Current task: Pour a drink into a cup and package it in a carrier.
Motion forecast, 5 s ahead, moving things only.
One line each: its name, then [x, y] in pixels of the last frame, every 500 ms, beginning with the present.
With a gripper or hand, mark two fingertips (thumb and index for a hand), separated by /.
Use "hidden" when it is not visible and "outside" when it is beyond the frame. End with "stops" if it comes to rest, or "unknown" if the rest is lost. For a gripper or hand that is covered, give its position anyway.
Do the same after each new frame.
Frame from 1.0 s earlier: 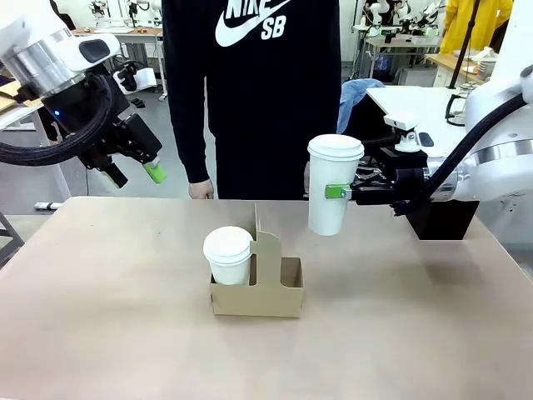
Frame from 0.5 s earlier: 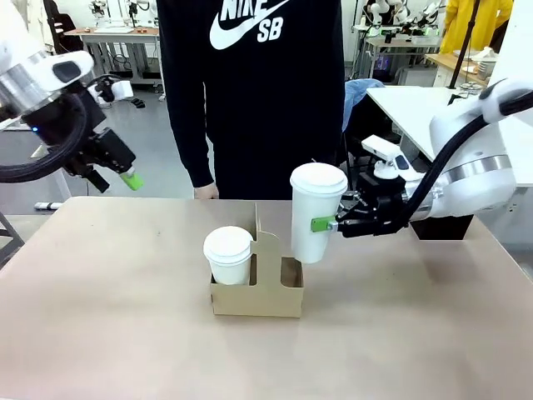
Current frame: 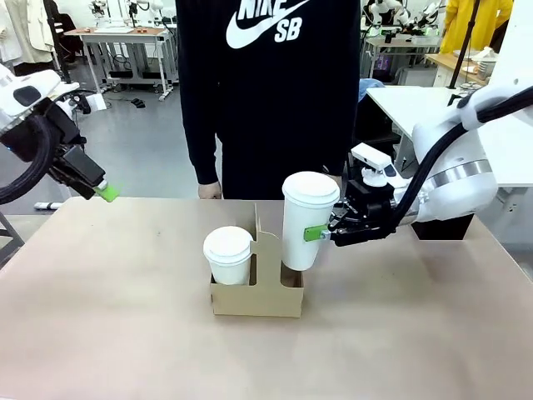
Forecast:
white lidded paper cup: [306, 219] [297, 227] [291, 233] [285, 243] [285, 254] [286, 262] stops
hand on the left: [219, 199]/[212, 205] [238, 199]/[232, 205] stops
robot's right gripper: [284, 212]/[300, 232] [275, 221]/[290, 240] [270, 225]/[285, 245] [266, 234]/[280, 253] [268, 249]/[283, 267] [270, 252]/[290, 275] [282, 234]/[302, 258] [309, 221]/[324, 245] [381, 192]/[378, 208] [440, 189]/[430, 201] [453, 199]/[442, 211]

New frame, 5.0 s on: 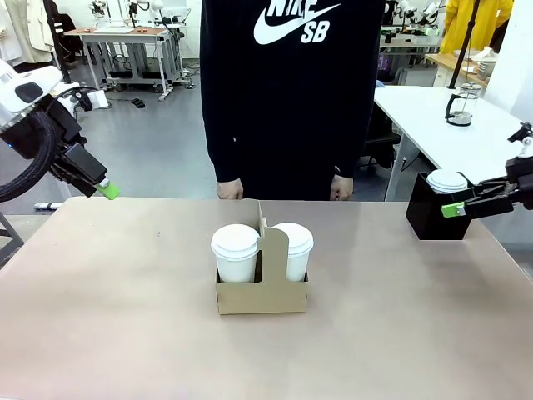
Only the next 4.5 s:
white lidded paper cup: [287, 263] [287, 263] [288, 264] [290, 258] [309, 223] [370, 181] [432, 139] [479, 112] [487, 110] [487, 110]
white lidded paper cup: [237, 264] [237, 264] [237, 264] [240, 256] [263, 217] [331, 178] [399, 139] [451, 113] [465, 110] [465, 110]
brown cardboard cup carrier: [262, 272] [262, 272] [262, 272] [265, 264] [285, 228] [350, 186] [415, 144] [466, 115] [476, 112] [476, 112]
hand on the left: [240, 198]/[233, 203] [252, 192]/[241, 201] [266, 199]/[250, 211] [271, 214]/[263, 223] [298, 178]/[292, 185] [362, 142]/[360, 148] [425, 106]/[429, 111] [483, 82]/[490, 85] [485, 91]/[490, 95] [435, 120]/[428, 128]
hand on the right: [333, 198]/[340, 200] [334, 197]/[340, 200] [335, 193]/[338, 196] [327, 173]/[325, 179] [318, 163]/[315, 169] outside outside outside outside outside

